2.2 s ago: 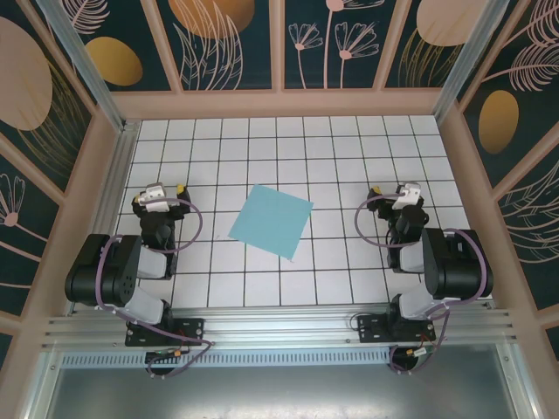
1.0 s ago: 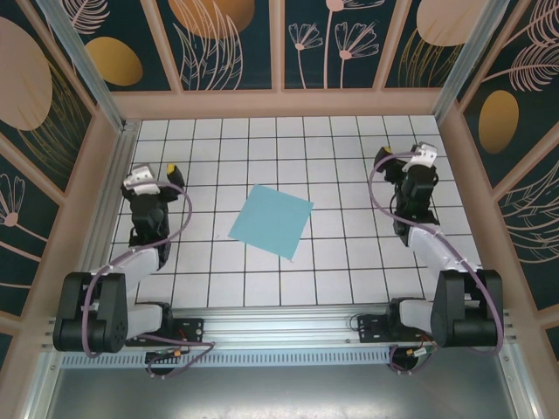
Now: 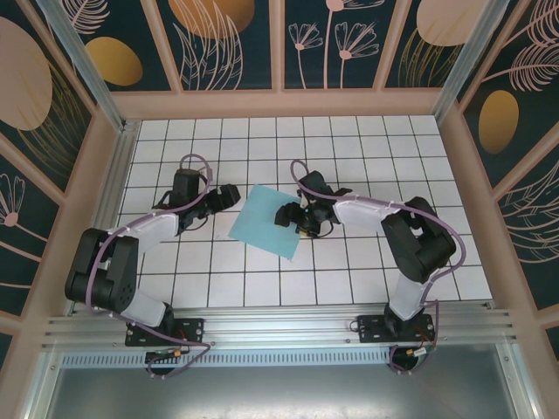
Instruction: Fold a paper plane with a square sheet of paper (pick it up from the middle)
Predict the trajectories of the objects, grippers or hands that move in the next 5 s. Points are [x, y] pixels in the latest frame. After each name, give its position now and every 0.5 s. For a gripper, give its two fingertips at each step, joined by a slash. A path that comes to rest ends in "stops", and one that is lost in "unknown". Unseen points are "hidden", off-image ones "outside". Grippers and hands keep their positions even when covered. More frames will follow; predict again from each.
light blue paper sheet: [271, 221] [273, 221] [273, 221] [278, 226] [283, 231] [285, 233] [285, 231] [279, 228] [279, 226] [284, 225] [285, 222]
robot's left gripper: [219, 202]/[237, 194] [227, 206]/[243, 198] [239, 216]/[251, 210] [246, 235]/[259, 230] [253, 235]/[263, 230] [257, 238]/[262, 235] [259, 237]/[264, 234] [261, 235]/[266, 233] [263, 233]/[268, 231] [270, 230]/[275, 228] [269, 230]/[277, 227]
robot's right gripper: [278, 224]/[296, 231] [293, 223]/[312, 223] [290, 215]/[307, 221] [292, 210]/[309, 218] [298, 219]/[314, 227] [298, 225]/[318, 234] [289, 224]/[311, 234] [275, 216]/[299, 228] [276, 216]/[296, 227] [282, 220]/[300, 228] [291, 221]/[297, 223]

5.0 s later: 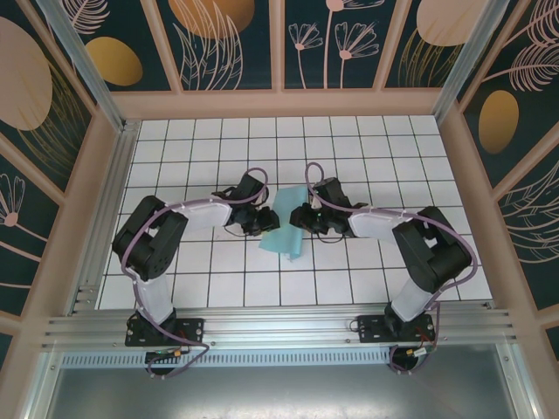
light blue paper sheet: [285, 222] [278, 208] [272, 195] [272, 199] [273, 203] [271, 212] [271, 220] [271, 223] stops
robot's left gripper: [270, 230]/[277, 227] [239, 211]/[254, 201] [251, 199]/[260, 191] [259, 202]/[260, 200] [257, 205]/[257, 205] [274, 195]/[274, 195] [277, 208]/[277, 208] [267, 227]/[268, 227] [266, 227]/[266, 227] [263, 229]/[263, 229] [259, 227]/[263, 224]
robot's right gripper: [291, 221]/[297, 223] [279, 210]/[281, 211] [281, 195]/[283, 197] [281, 196]/[283, 198] [283, 203]/[292, 211] [285, 211]/[295, 224] [290, 211]/[303, 223] [282, 203]/[297, 208] [279, 217]/[291, 220] [277, 222]/[286, 224] [277, 224]/[284, 226]

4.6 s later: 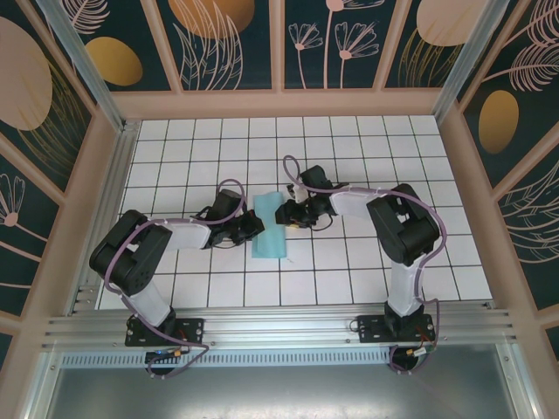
robot's left gripper: [263, 229]/[263, 229] [253, 224]/[259, 219] [243, 222]/[250, 217] [245, 220]/[250, 217] [249, 219]/[253, 217] [257, 222]/[261, 221] [256, 224]/[259, 223] [256, 223]/[259, 222] [257, 223]/[259, 222] [258, 222]/[260, 221] [270, 193]/[273, 193]
robot's right gripper: [276, 222]/[285, 224] [277, 224]/[284, 226] [276, 225]/[284, 226] [276, 226]/[284, 226] [275, 226]/[284, 226] [275, 226]/[284, 226] [272, 223]/[284, 224] [271, 210]/[276, 211] [273, 219]/[277, 220] [280, 221]/[281, 222] [280, 222]/[281, 222]

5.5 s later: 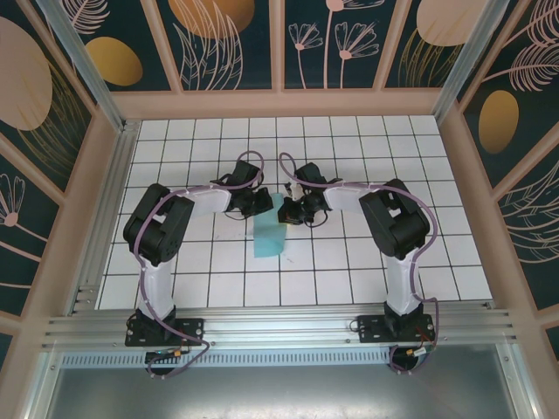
robot's left gripper: [268, 208]/[270, 207] [267, 207]/[269, 207] [267, 207]/[268, 207] [267, 207]/[268, 206] [267, 206]/[268, 205] [267, 205]/[268, 205] [267, 205]/[267, 205] [267, 205]/[267, 204] [267, 204]/[267, 204] [266, 204]/[267, 204] [260, 198]/[265, 196]
robot's right gripper: [279, 222]/[281, 222] [279, 222]/[281, 222] [276, 231]/[279, 232] [278, 240]/[281, 241] [275, 225]/[277, 225] [277, 238]/[279, 238] [284, 250]/[286, 251] [279, 215]/[281, 216] [283, 227]/[285, 227] [294, 259]/[297, 259] [283, 199]/[286, 199]

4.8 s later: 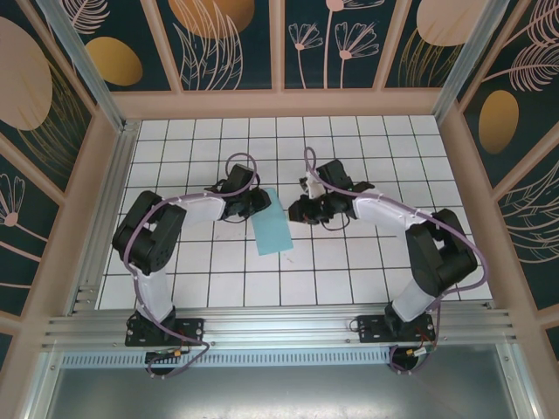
robot's left gripper: [261, 205]/[267, 202] [257, 212]/[261, 209] [257, 220]/[259, 218] [258, 220]/[261, 218] [258, 220]/[259, 220] [259, 219]/[260, 219] [259, 219]/[260, 218] [259, 218]/[260, 218] [273, 201]/[275, 199] stops
robot's right gripper: [288, 220]/[292, 220] [277, 201]/[280, 201] [274, 210]/[277, 210] [275, 213]/[277, 213] [271, 205]/[274, 206] [266, 194]/[269, 195] [276, 202]/[278, 203] [288, 220]/[290, 221] stops

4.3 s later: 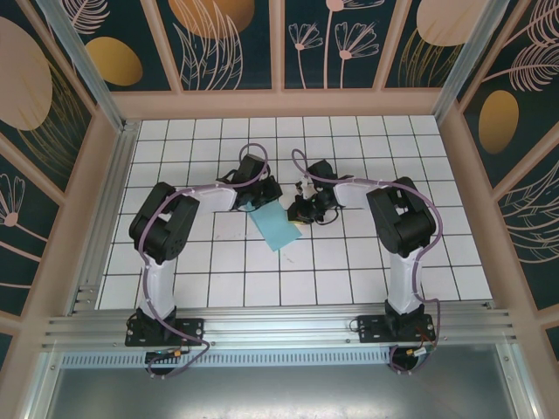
robot's left gripper: [278, 194]/[279, 193] [274, 197]/[275, 197] [266, 189]/[267, 188] [250, 177]/[252, 176] [254, 204]/[257, 203] [258, 213]/[259, 212] [258, 213]/[259, 213] [259, 213]/[259, 213] [254, 206]/[262, 203] [238, 231]/[249, 223] [236, 229]/[248, 219]
robot's right gripper: [288, 221]/[291, 222] [288, 222]/[291, 222] [289, 222]/[291, 223] [288, 223]/[290, 224] [272, 198]/[275, 198] [263, 195]/[266, 196] [263, 192]/[266, 193] [265, 181]/[268, 182] [282, 177]/[292, 180] [285, 213]/[295, 214] [278, 236]/[288, 236]

